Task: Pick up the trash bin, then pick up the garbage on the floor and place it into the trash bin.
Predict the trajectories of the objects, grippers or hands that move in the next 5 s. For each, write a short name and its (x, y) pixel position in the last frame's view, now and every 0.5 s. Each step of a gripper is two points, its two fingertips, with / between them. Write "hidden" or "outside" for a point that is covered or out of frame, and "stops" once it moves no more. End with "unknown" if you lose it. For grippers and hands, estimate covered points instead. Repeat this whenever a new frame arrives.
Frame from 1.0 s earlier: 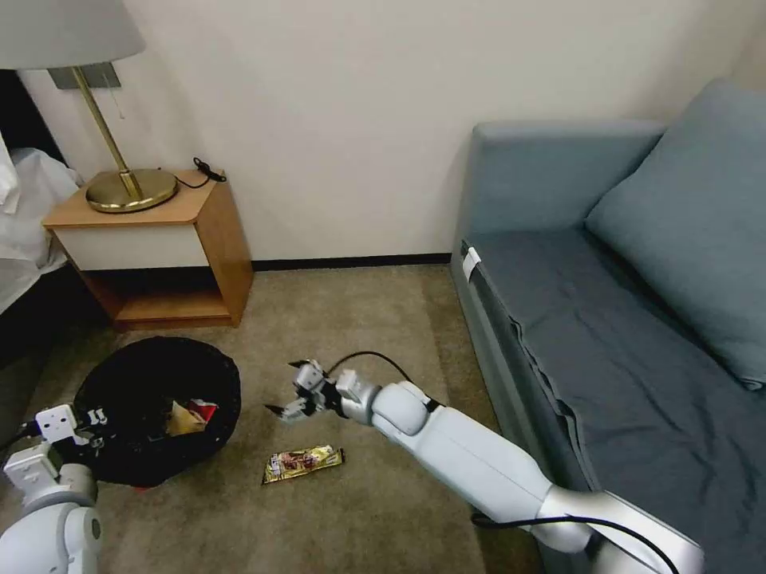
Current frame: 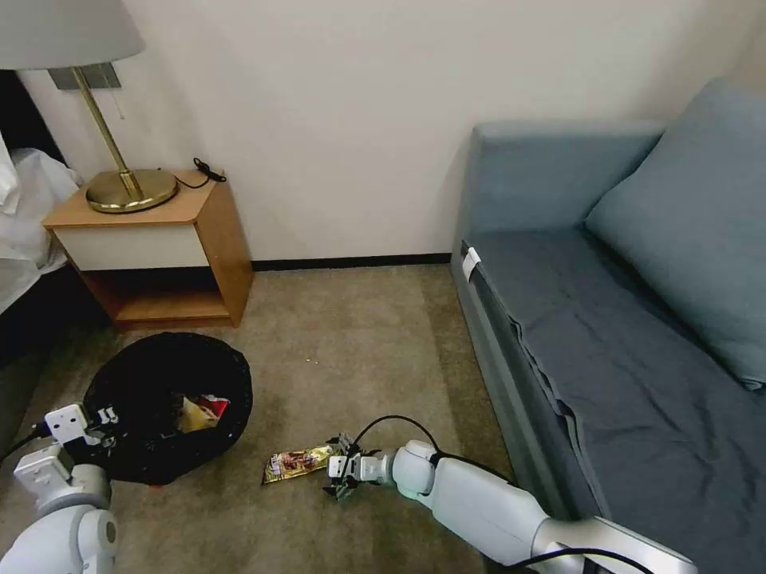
trash bin with black liner: (165, 408) (171, 407) (177, 405) (182, 404) (181, 404) (181, 404) (175, 405) (176, 405) (190, 396) (190, 397) (174, 400)
gold snack wrapper: (303, 463) (303, 463) (303, 463) (303, 462) (303, 458) (303, 454) (311, 427) (333, 334) (248, 279) (188, 347) (182, 369)
robot's left gripper: (102, 399)/(105, 398) (109, 396)/(111, 395) (123, 393)/(125, 393) (123, 394)/(125, 394) (123, 394)/(125, 394) (120, 395)/(122, 394) (115, 396)/(117, 395) (116, 395)/(118, 394) (130, 384)/(132, 383) stops
robot's right gripper: (330, 442)/(327, 488) (333, 436)/(329, 479) (333, 431)/(327, 474) (334, 427)/(327, 466) (334, 434)/(329, 461) (337, 449)/(336, 453) (343, 438)/(343, 438) (355, 350)/(354, 350) (276, 317)/(276, 317) (210, 389)/(210, 389) (234, 377)/(213, 398)

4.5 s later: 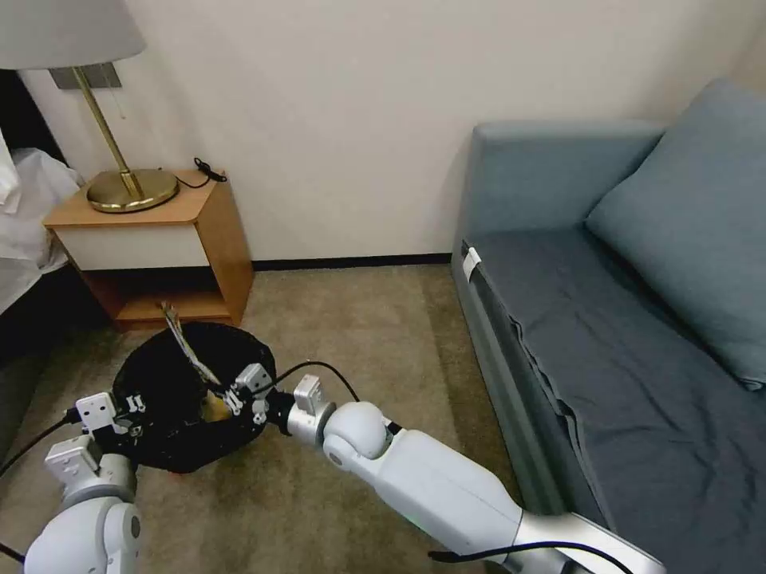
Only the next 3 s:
trash bin with black liner: (190, 397) (174, 400) (157, 402) (155, 408) (158, 419) (163, 435) (160, 442)
gold snack wrapper: (188, 347) (182, 369) (177, 391) (187, 400) (189, 412) (187, 420) (187, 430)
robot's left gripper: (131, 385)/(133, 384) (134, 384)/(136, 383) (102, 397)/(104, 396) (88, 421)/(90, 419) (92, 435)/(93, 433) (96, 450)/(107, 438) outside/(50, 422)
robot's right gripper: (210, 389)/(210, 389) (234, 377)/(213, 398) (331, 311)/(296, 336) (384, 346)/(351, 366) (395, 357)/(362, 375) (395, 364)/(361, 383) (396, 364)/(361, 382)

